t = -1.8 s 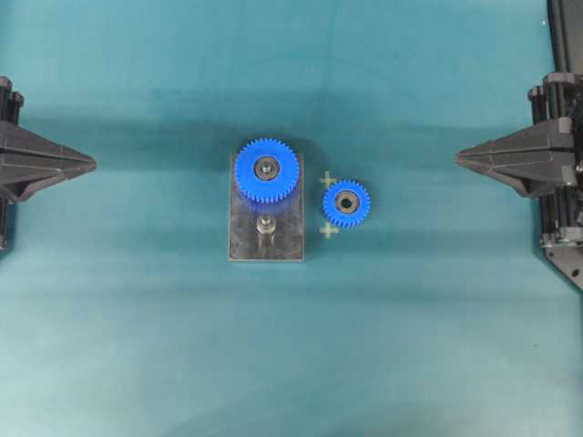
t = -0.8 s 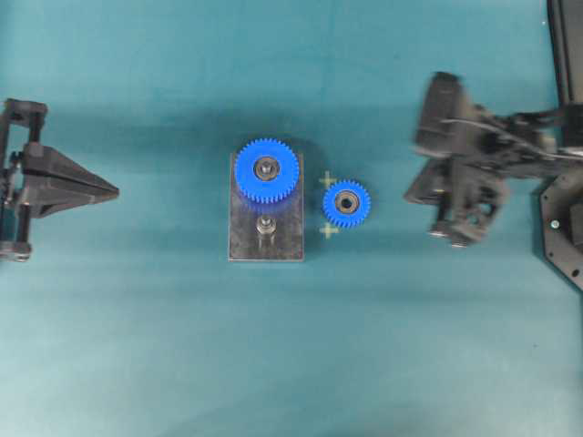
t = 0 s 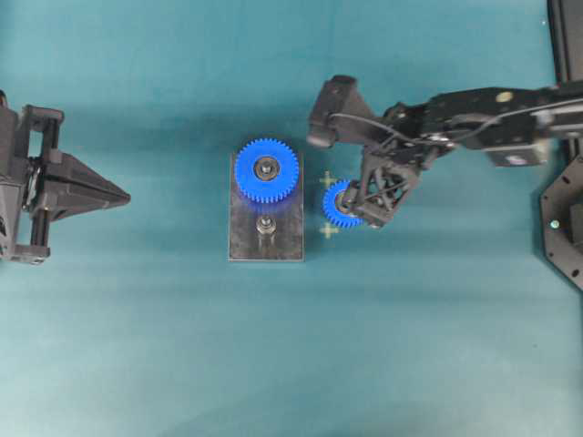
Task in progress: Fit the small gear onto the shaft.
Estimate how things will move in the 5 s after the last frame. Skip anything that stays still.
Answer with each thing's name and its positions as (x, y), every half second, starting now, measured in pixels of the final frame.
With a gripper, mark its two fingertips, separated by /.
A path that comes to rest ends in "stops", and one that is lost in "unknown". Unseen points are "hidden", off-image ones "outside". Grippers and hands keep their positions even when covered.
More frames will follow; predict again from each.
small blue gear: (346, 203) (346, 203) (348, 201) (323, 207) (298, 213) (281, 216) (266, 219) stops
robot's right gripper: (351, 209)/(368, 167) (351, 207)/(365, 164) (353, 197)/(359, 179) (342, 202)/(346, 183) (297, 207)/(301, 187) (271, 214)/(275, 194) (267, 215)/(271, 194) (265, 214)/(270, 193) (260, 217)/(266, 188) (257, 204)/(257, 204) (286, 209)/(286, 209)

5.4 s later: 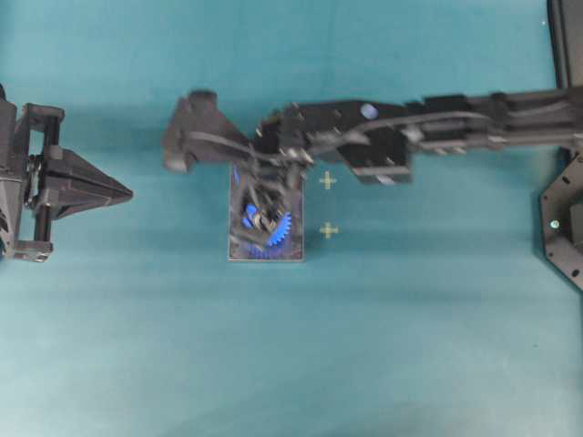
robot's right gripper: (255, 200)/(255, 200) (258, 196)/(258, 196) (298, 216)/(298, 216) (268, 203)/(268, 202) (286, 206)/(286, 206) (295, 216)/(296, 215) (293, 217)/(293, 217) (314, 211)/(314, 210) (331, 199)/(331, 199) (337, 201)/(337, 201) (339, 212)/(344, 188)

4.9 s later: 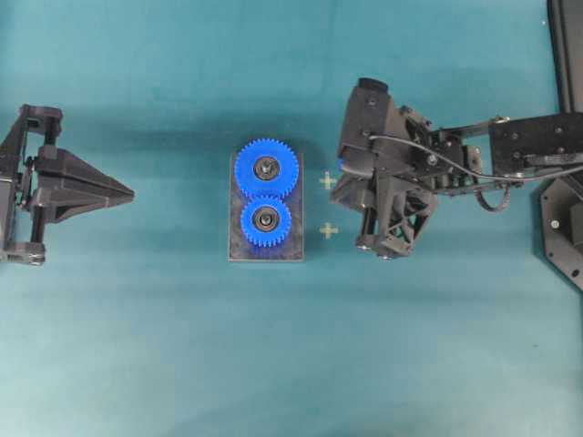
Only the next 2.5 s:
robot's right gripper: (337, 206)/(340, 192) (342, 218)/(348, 186) (342, 217)/(348, 186) (340, 219)/(346, 187) stops

